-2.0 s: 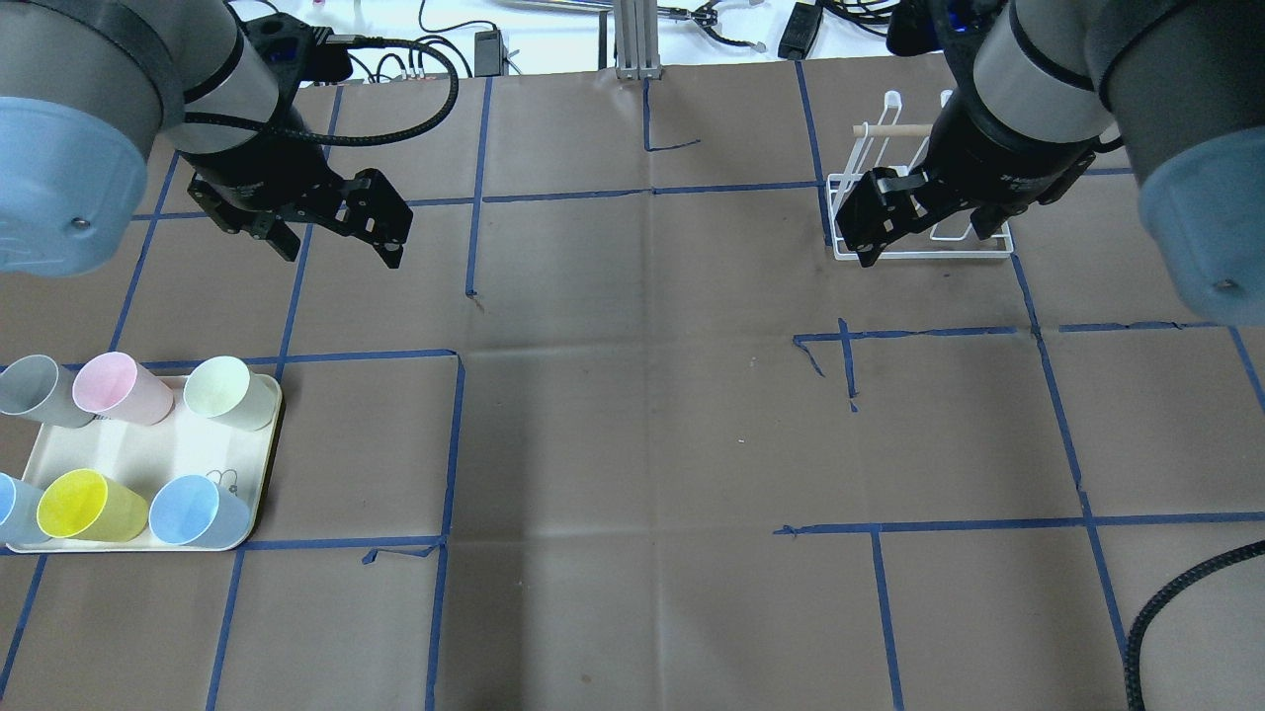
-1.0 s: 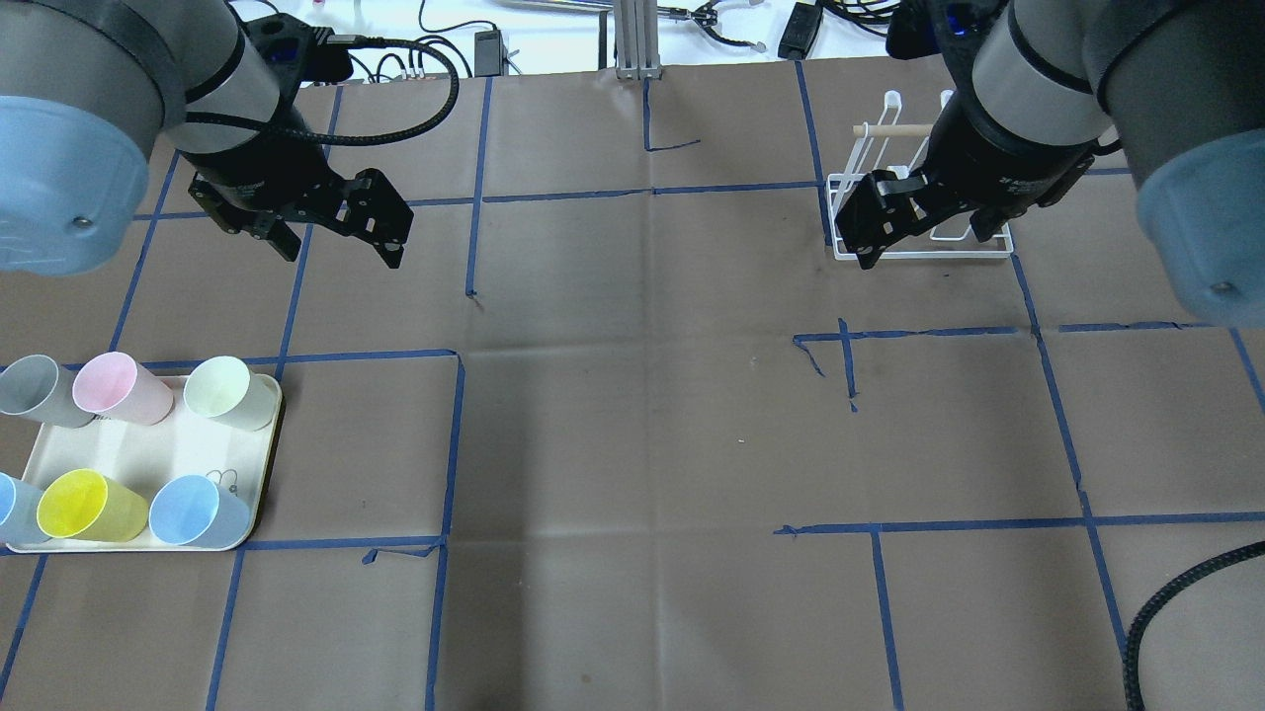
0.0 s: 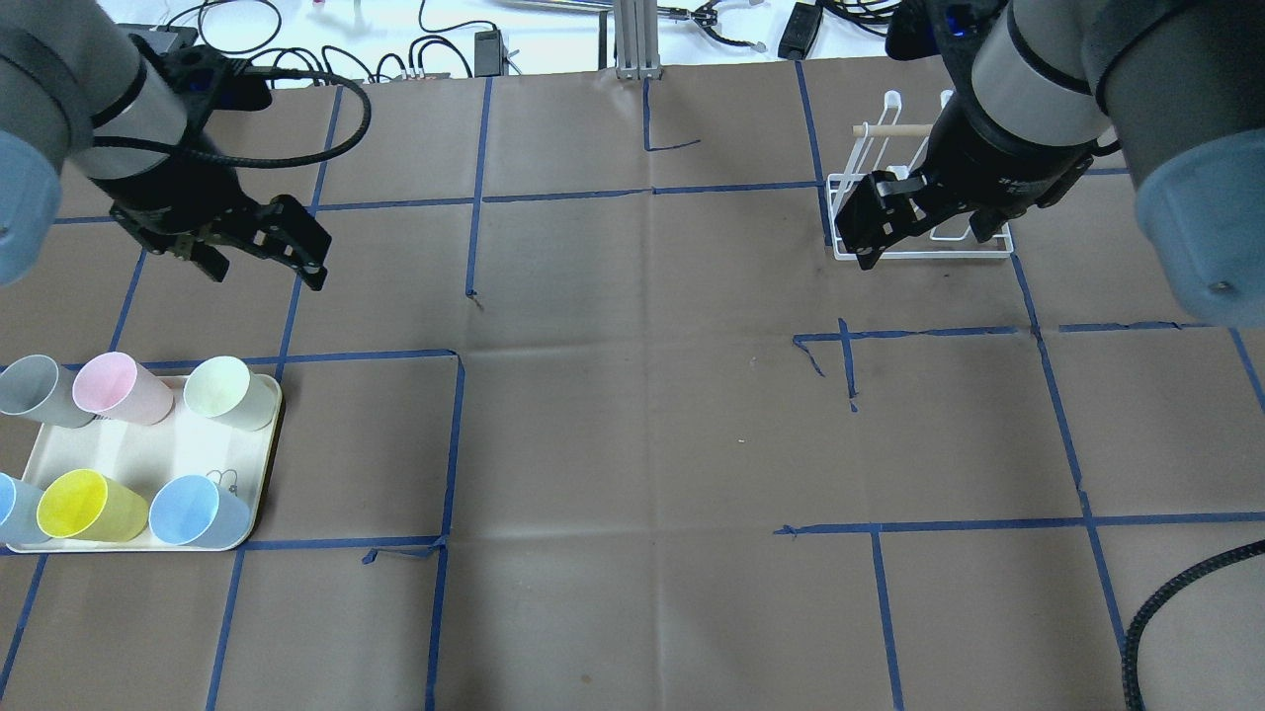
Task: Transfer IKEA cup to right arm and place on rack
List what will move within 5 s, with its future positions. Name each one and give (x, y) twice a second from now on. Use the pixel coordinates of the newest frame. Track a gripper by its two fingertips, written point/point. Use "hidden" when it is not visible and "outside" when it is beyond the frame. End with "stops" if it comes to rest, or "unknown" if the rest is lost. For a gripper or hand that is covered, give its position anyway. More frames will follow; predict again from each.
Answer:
whitish pale green cup: (231, 393) (231, 393) (231, 393) (231, 393) (231, 395) (231, 398) (231, 399) (206, 382) (185, 325) (173, 244) (274, 178)
robot's left gripper: (184, 285)/(274, 291) (109, 312)/(195, 316) (145, 335)/(226, 335) (188, 375)/(264, 375) (206, 386)/(277, 385) (215, 393)/(283, 392) (235, 394)/(266, 393) (232, 382)/(234, 382) (186, 314)/(187, 314) (195, 216)/(197, 216) (284, 122)/(286, 122)

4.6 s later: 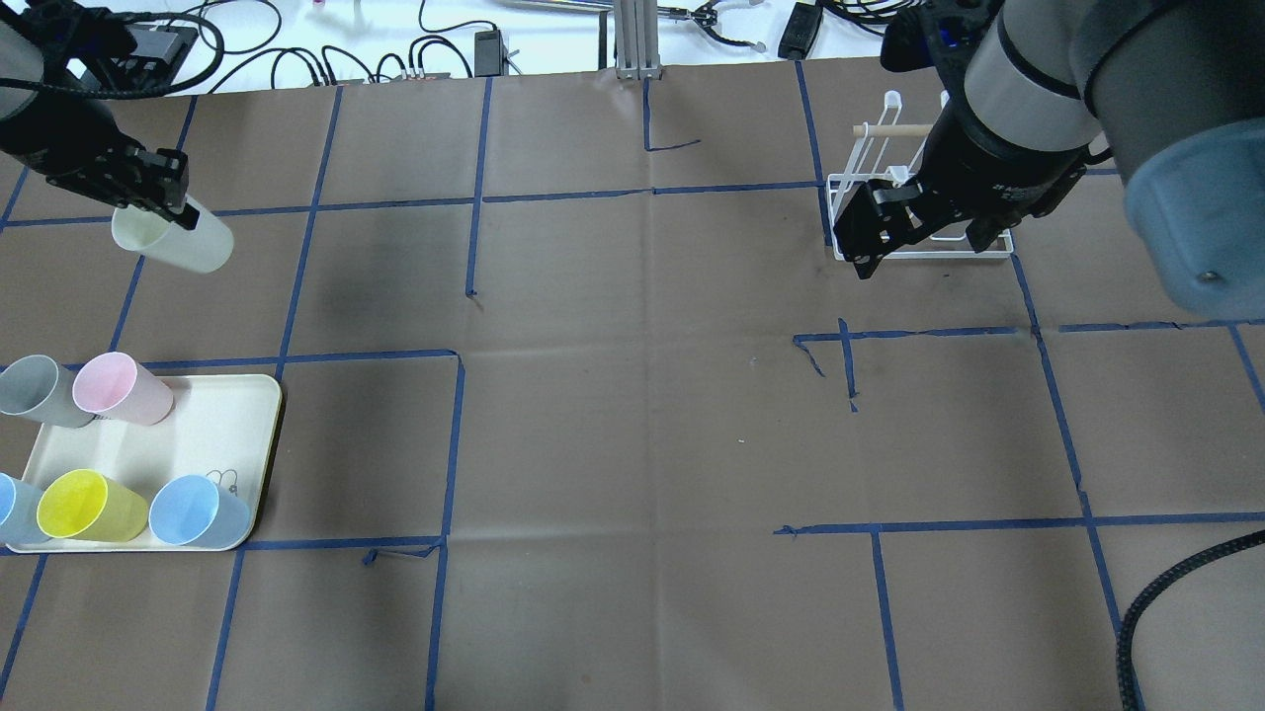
whitish pale green cup: (172, 235) (287, 171) (402, 107) (495, 75) (569, 86) (626, 123) (651, 148) (658, 162) stops
robot's left gripper: (204, 205)/(206, 205) (294, 115)/(296, 114) (398, 88)/(399, 89) (520, 97)/(522, 98) (591, 117)/(592, 118) (622, 149)/(623, 150) (652, 183)/(653, 184) stops
robot's right gripper: (863, 268)/(966, 246) (852, 257)/(954, 237) (756, 180)/(842, 209) (719, 139)/(775, 212) (718, 147)/(739, 236) (711, 151)/(727, 242) (707, 149)/(724, 238) (694, 131)/(712, 219) (653, 133)/(676, 217) (646, 127)/(670, 211) (647, 121)/(670, 205)

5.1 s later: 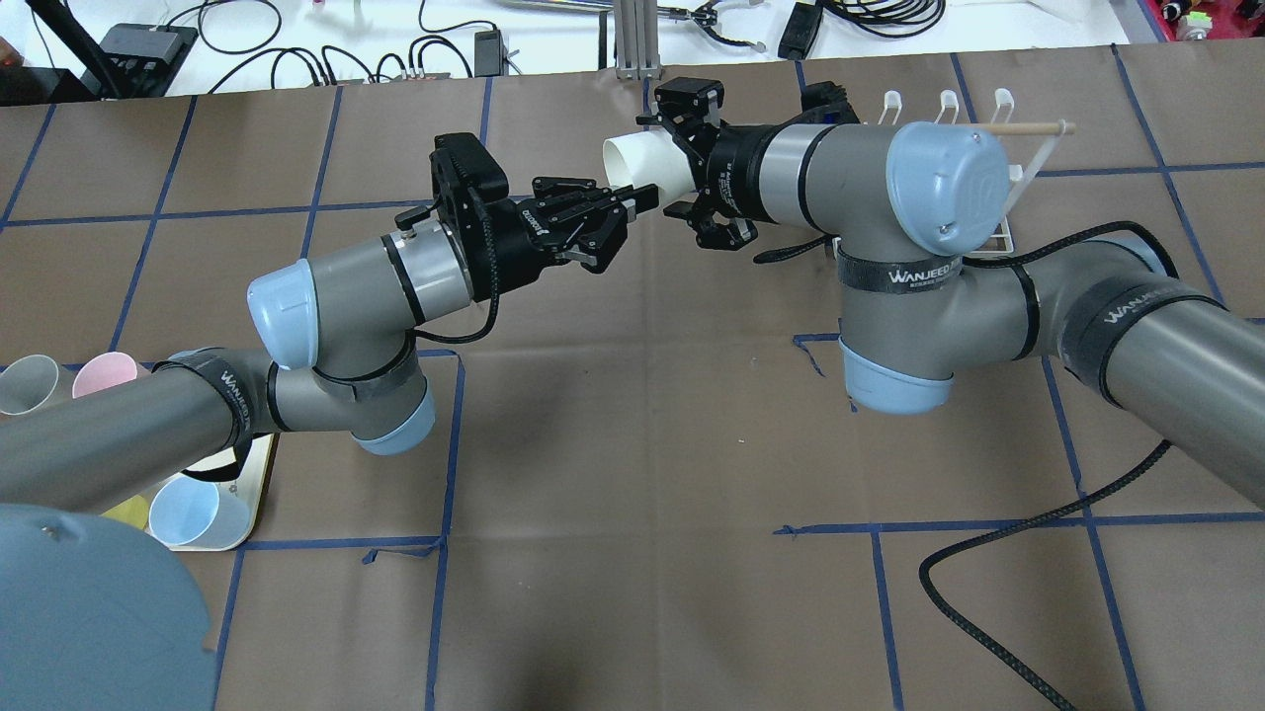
whitish pale green cup: (656, 166) (656, 165) (656, 163) (656, 162) (656, 162) (675, 154) (767, 117) (852, 79) (930, 43) (947, 31) (931, 36)
robot's left gripper: (654, 189)/(655, 190) (654, 188)/(655, 189) (648, 176)/(654, 181) (622, 159)/(654, 185) (572, 153)/(622, 193) (485, 137)/(534, 169) (431, 100)/(488, 104) (410, 143)/(480, 133) (368, 212)/(449, 204) (326, 232)/(417, 224) (287, 226)/(383, 224)
robot's right gripper: (647, 121)/(670, 204) (644, 131)/(661, 193) (643, 130)/(660, 191) (644, 127)/(662, 189) (645, 126)/(663, 188) (685, 102)/(702, 163) (756, 75)/(789, 121) (838, 31)/(890, 48) (901, 13)/(961, 10) (913, 12)/(973, 6) (882, 36)/(937, 29)

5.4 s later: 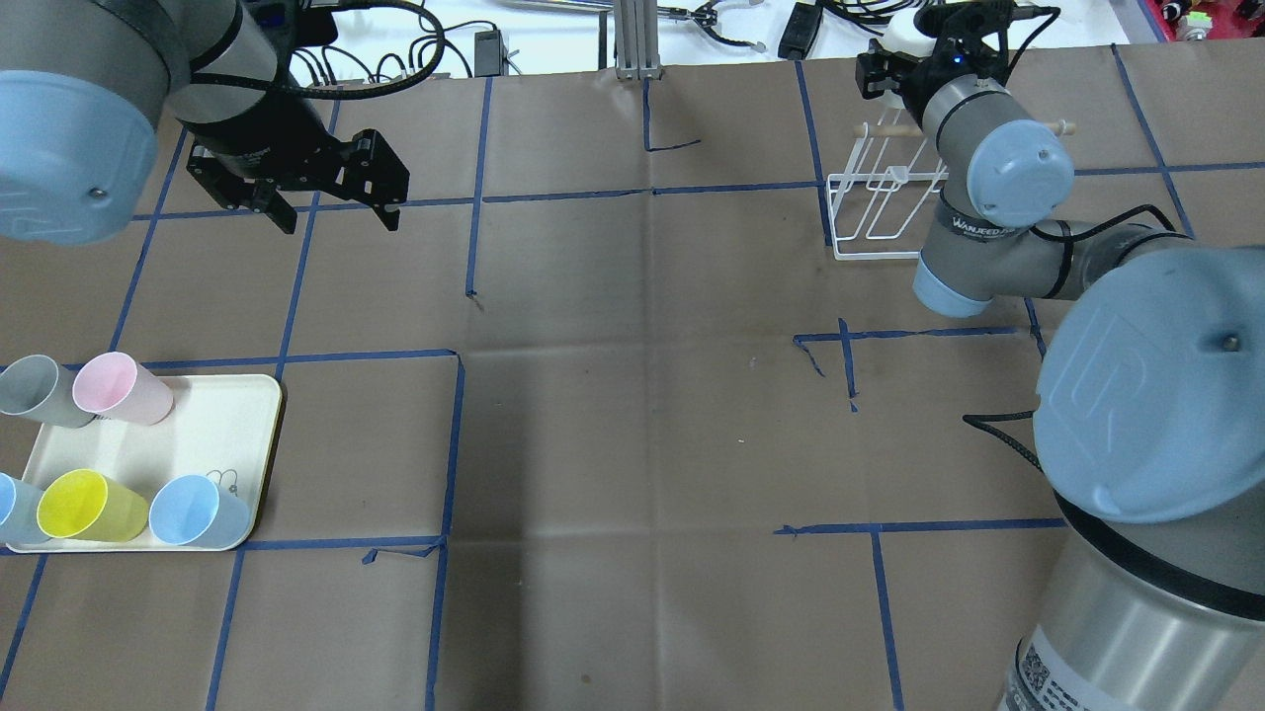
whitish pale green cup: (911, 51) (899, 90) (889, 115) (884, 128) (885, 128) (885, 128) hidden hidden hidden hidden hidden
robot's left gripper: (299, 228)/(392, 224) (298, 232)/(392, 228) (292, 227)/(388, 222) (289, 230)/(386, 226) (289, 238)/(386, 233) (286, 242)/(383, 237) (286, 241)/(384, 236) (287, 241)/(385, 237) (270, 263)/(366, 257) (145, 353)/(236, 346) (117, 431)/(204, 420)
robot's right gripper: (876, 47)/(930, 40) (871, 57)/(924, 50) (860, 60)/(932, 51) (862, 42)/(937, 33) outside outside outside/(779, 13) outside/(743, 74) (663, 14)/(697, 103) (657, 35)/(689, 122) (657, 38)/(688, 126)

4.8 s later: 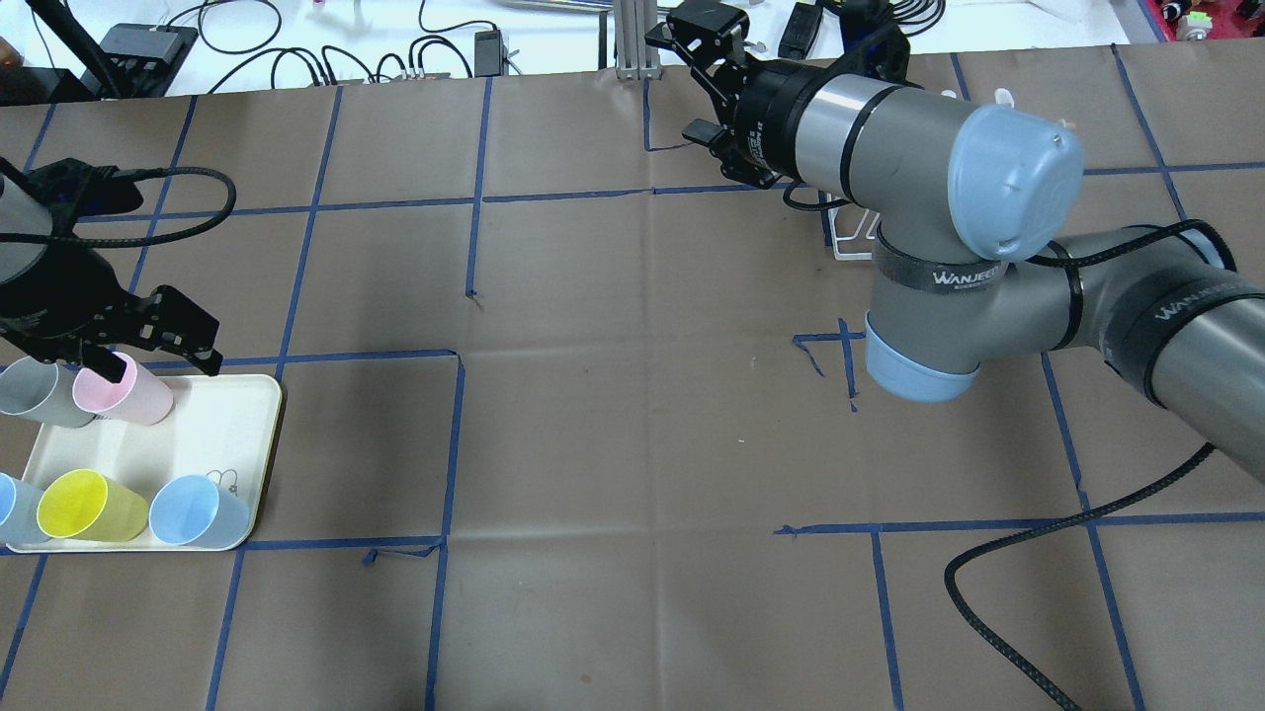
light blue cup: (200, 511) (200, 511) (200, 511) (200, 511) (195, 513) (148, 473) (186, 351) (236, 218) (286, 84) (365, 63) (449, 88)
robot's left gripper: (114, 405)/(202, 396) (140, 480)/(222, 467) (176, 519)/(252, 507) (180, 528)/(254, 517) (194, 531)/(223, 528) (173, 480)/(175, 480) (118, 322)/(121, 322) (168, 159)/(170, 159) (272, 68)/(274, 68) (374, 84)/(375, 84) (459, 124)/(461, 125)
robot's right gripper: (657, 38)/(688, 125) (657, 40)/(688, 127) (655, 42)/(686, 129) (656, 42)/(687, 128) (658, 40)/(689, 127) (658, 43)/(688, 129) (657, 44)/(688, 130) (658, 39)/(688, 126) (659, 35)/(687, 124) (665, 39)/(681, 133) (676, 81)/(680, 173)

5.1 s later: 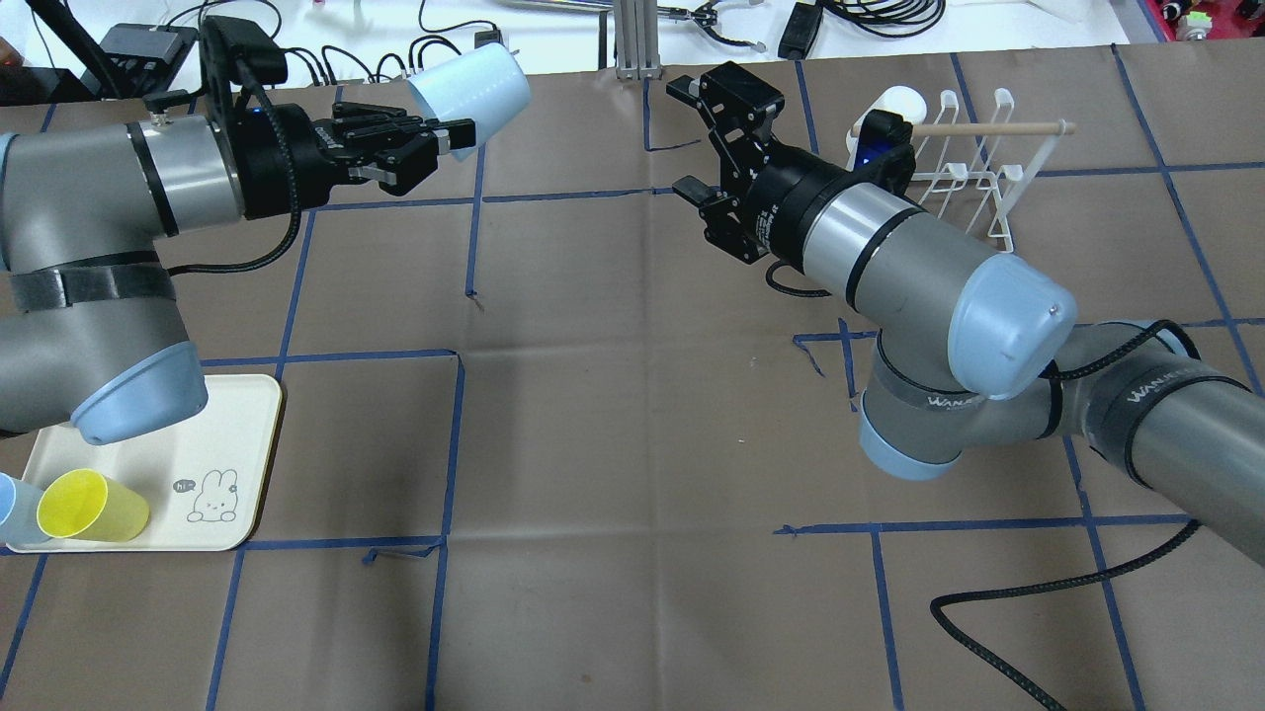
light blue cup: (470, 95) (503, 110) (559, 133) (595, 147) stops
robot's left gripper: (475, 129)/(476, 130) (530, 158)/(531, 159) (573, 177)/(575, 178) (592, 184)/(594, 185) (594, 184)/(595, 185) (594, 183)/(595, 185) (593, 183)/(595, 184) (593, 182)/(594, 183) stops
robot's right gripper: (677, 87)/(681, 178) (676, 96)/(680, 185) (663, 103)/(669, 192) (642, 119)/(651, 205) (652, 102)/(660, 188) (628, 101)/(639, 187) (612, 98)/(624, 183) (606, 100)/(620, 185) (596, 92)/(610, 178) (590, 98)/(602, 167) (587, 102)/(598, 166)

